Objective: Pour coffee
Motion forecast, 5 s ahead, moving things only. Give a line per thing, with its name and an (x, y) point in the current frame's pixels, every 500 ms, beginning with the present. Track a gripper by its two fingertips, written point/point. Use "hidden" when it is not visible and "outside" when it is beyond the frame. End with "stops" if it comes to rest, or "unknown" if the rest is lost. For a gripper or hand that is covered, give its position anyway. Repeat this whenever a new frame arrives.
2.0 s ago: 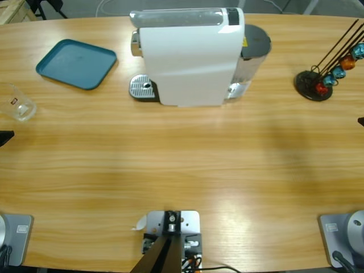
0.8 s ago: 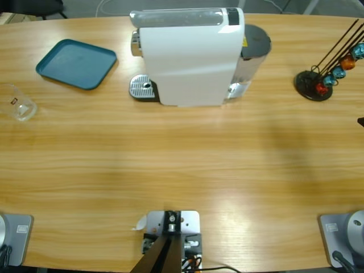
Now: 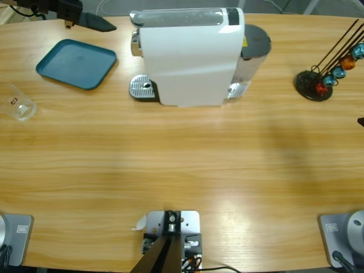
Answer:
silver coffee machine lever: (176, 18) (176, 18) (176, 18) (187, 15) (214, 9) (219, 8) stops
robot's left gripper: (104, 23)/outside (117, 17)/outside (128, 9)/(128, 9) (127, 10)/(127, 10) outside outside/(101, 27) (23, 56)/(44, 101) (21, 49)/(44, 94) (22, 53)/(45, 96) (24, 57)/(47, 99) (27, 66)/(49, 106)
robot's right gripper: outside outside outside outside outside outside (357, 54)/outside (361, 50)/outside (363, 52)/outside outside outside

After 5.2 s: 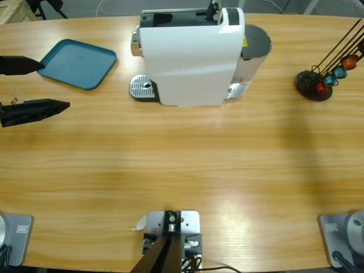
blue coffee capsule: hidden hidden (305, 39) (261, 30) (206, 19) (151, 8) (153, 9) (155, 13) hidden hidden hidden
robot's left gripper: (27, 68)/(49, 109) (22, 68)/(44, 108) (18, 69)/(39, 110) (9, 79)/(30, 122) (8, 88)/(28, 131) (10, 92)/(30, 135) (11, 94)/(31, 136) (13, 97)/(32, 139) (11, 98)/(31, 139) (3, 89)/(27, 127) (3, 89)/(27, 127)
robot's right gripper: outside outside (343, 42)/(343, 42) outside outside (158, 2)/(158, 2) (165, 7)/(165, 7) (158, 33)/outside outside outside outside

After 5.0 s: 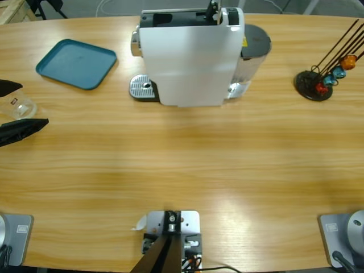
silver coffee machine lever: (219, 8) (215, 7) (209, 6) (195, 6) (176, 11) (176, 16) stops
robot's left gripper: (3, 89)/(27, 127) (2, 88)/(26, 126) (2, 86)/(26, 124) (4, 86)/(28, 123) (6, 83)/(30, 121) (8, 84)/(32, 121) outside/(23, 108) outside outside outside outside/(6, 94)
robot's right gripper: outside outside outside outside outside (152, 10)/(152, 10) (129, 21)/(178, 8) (189, 23)/outside (208, 56)/(256, 16) (206, 67)/(252, 29) (199, 71)/(243, 35)

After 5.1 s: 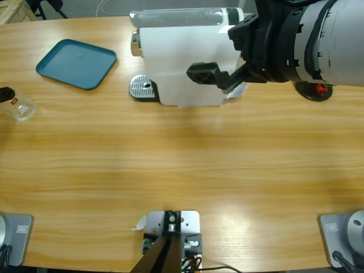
clear glass cup: (16, 102) (16, 102) (16, 102) (16, 102) (16, 102) (18, 101) (30, 99) (51, 88) (78, 78) (109, 72) (130, 72)
robot's left gripper: outside/(8, 95) outside/(9, 92) outside outside/(12, 92) outside/(23, 92) outside/(5, 94) (17, 91)/(17, 91) (28, 82)/(28, 82) (68, 62)/(68, 62) (107, 64)/(107, 64) (128, 63)/(128, 63)
robot's right gripper: (197, 71)/(241, 36) (190, 74)/(232, 40) (191, 76)/(233, 42) (191, 82)/(232, 50) (189, 88)/(228, 55) (187, 88)/(226, 56) (185, 80)/(226, 48) (208, 51)/(258, 18) (306, 25)/outside (335, 84)/outside (344, 88)/outside

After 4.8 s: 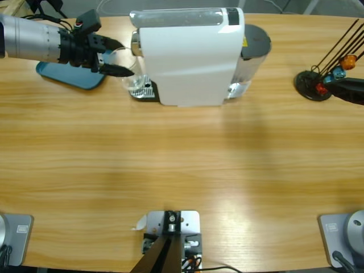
clear glass cup: (127, 69) (136, 76) stops
robot's left gripper: (120, 59)/(120, 59) (131, 65)/(131, 65) (128, 51)/(135, 83) (79, 39)/(94, 71) (54, 70)/(68, 96) (53, 71)/(69, 99) stops
robot's right gripper: (345, 88)/outside (344, 88)/outside (344, 87)/outside outside outside outside outside (234, 1)/outside outside outside outside

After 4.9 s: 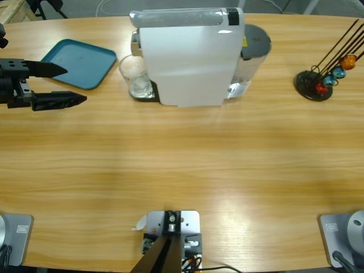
robot's left gripper: (54, 72)/(70, 100) (52, 73)/(68, 102) (53, 79)/(69, 108) (50, 79)/(66, 109) (51, 82)/(66, 112) stops
robot's right gripper: outside outside (320, 98)/(351, 63) (332, 111)/(362, 82) (331, 109)/(363, 85) (331, 108)/(363, 84) (330, 107)/(363, 83) (330, 107)/(362, 84) stops

